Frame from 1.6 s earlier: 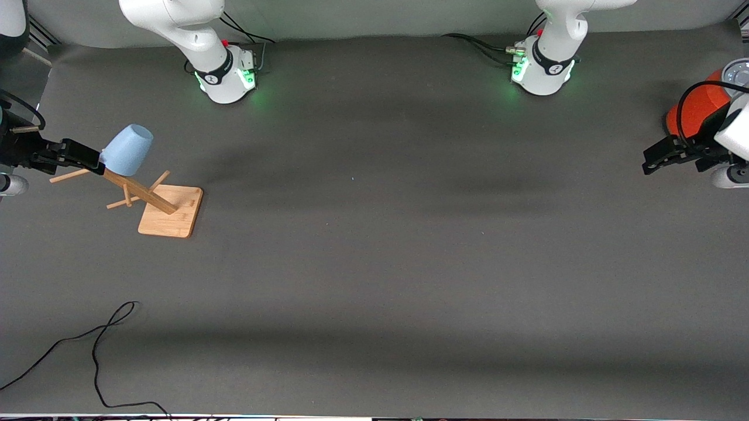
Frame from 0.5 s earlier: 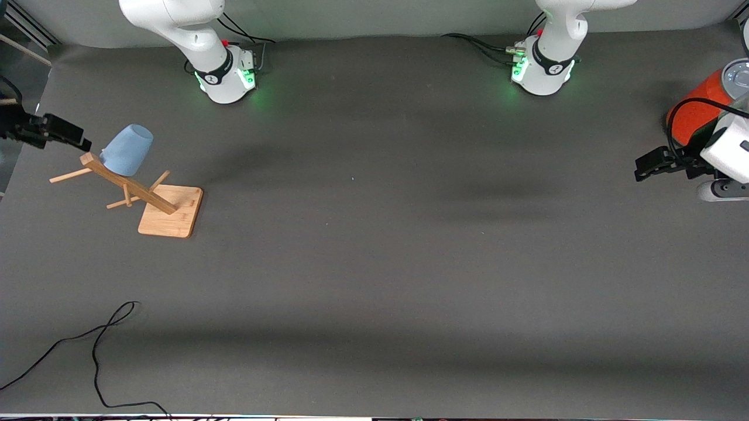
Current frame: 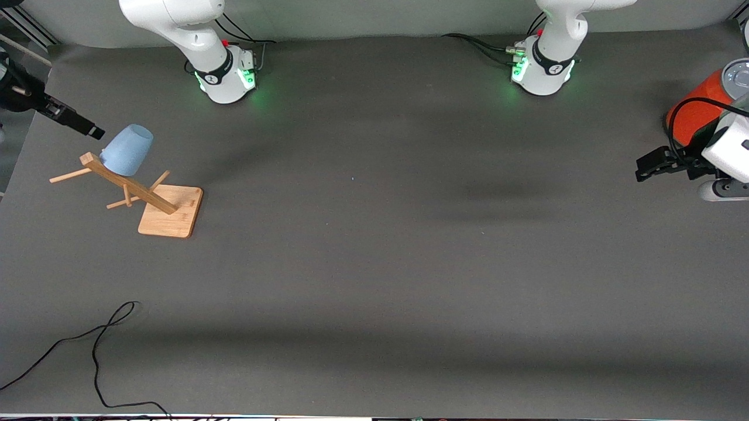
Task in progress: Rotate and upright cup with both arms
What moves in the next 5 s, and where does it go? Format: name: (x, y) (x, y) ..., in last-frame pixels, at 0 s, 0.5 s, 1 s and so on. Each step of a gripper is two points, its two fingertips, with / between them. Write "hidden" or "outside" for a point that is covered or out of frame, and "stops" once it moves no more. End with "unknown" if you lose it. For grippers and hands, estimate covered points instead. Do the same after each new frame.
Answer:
light blue cup: (126, 150) (128, 150) (129, 151) (132, 151) (132, 149) (144, 130) (191, 107) (284, 118) (370, 151) (413, 180) (422, 194)
robot's left gripper: (639, 177)/(688, 176) (643, 177)/(692, 176) (645, 178)/(694, 176) (646, 179)/(695, 178) (647, 180)/(696, 178) (649, 180)/(698, 178) (645, 180)/(694, 179) (638, 178)/(688, 178) (616, 175)/(665, 178) stops
robot's right gripper: (71, 118)/(100, 135) (89, 128)/(112, 150) (110, 142)/(130, 165) (115, 148)/(135, 170) (118, 149)/(135, 168) (125, 128)/(142, 148) (176, 100)/(192, 124) (268, 103)/(280, 131) (369, 141)/(375, 169) (408, 172)/(410, 196) (414, 184)/(415, 206)

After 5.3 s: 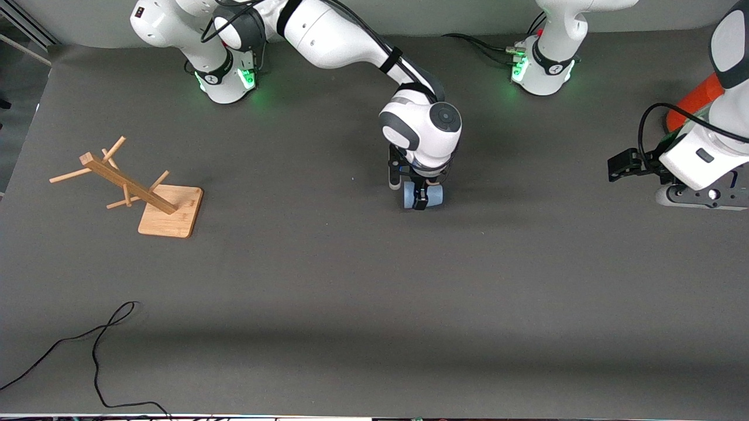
light blue cup: (423, 195) (423, 196) (423, 198) (423, 199) (423, 199) (423, 199) (423, 199) (423, 199) (424, 201) (434, 200) (450, 197)
robot's left gripper: (612, 177)/(659, 180) (610, 177)/(657, 180) (607, 179)/(654, 182) (586, 179)/(632, 184) (483, 187)/(527, 185) (386, 216)/(423, 209) (384, 205)/(414, 203) (400, 205)/(422, 208) (415, 207)/(429, 211) (426, 209)/(428, 210) (450, 207)/(453, 208)
robot's right gripper: (414, 184)/(415, 207) (416, 184)/(417, 210) (413, 158)/(415, 188) (335, 139)/(349, 175) (193, 148)/(222, 181) (85, 167)/(120, 186) (53, 183)/(92, 188) (57, 185)/(99, 187) stops

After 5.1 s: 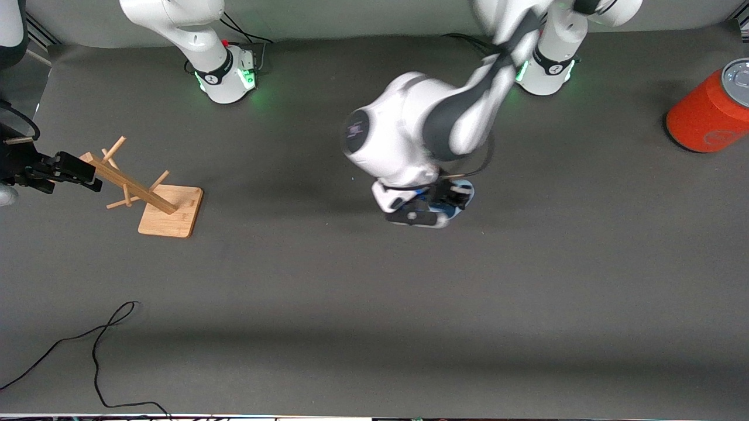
light blue cup: (453, 196) (476, 192) (474, 198) (453, 211) (437, 218) (432, 218) stops
robot's left gripper: (459, 206)/(462, 206) (497, 195)/(501, 194) (493, 198)/(497, 197) (462, 216)/(465, 216) (448, 219)/(450, 218) (442, 217)/(445, 215) (432, 224)/(451, 214) (454, 224)/(488, 206) (579, 223)/(623, 209) (634, 188)/(680, 178) (648, 176)/(696, 169)

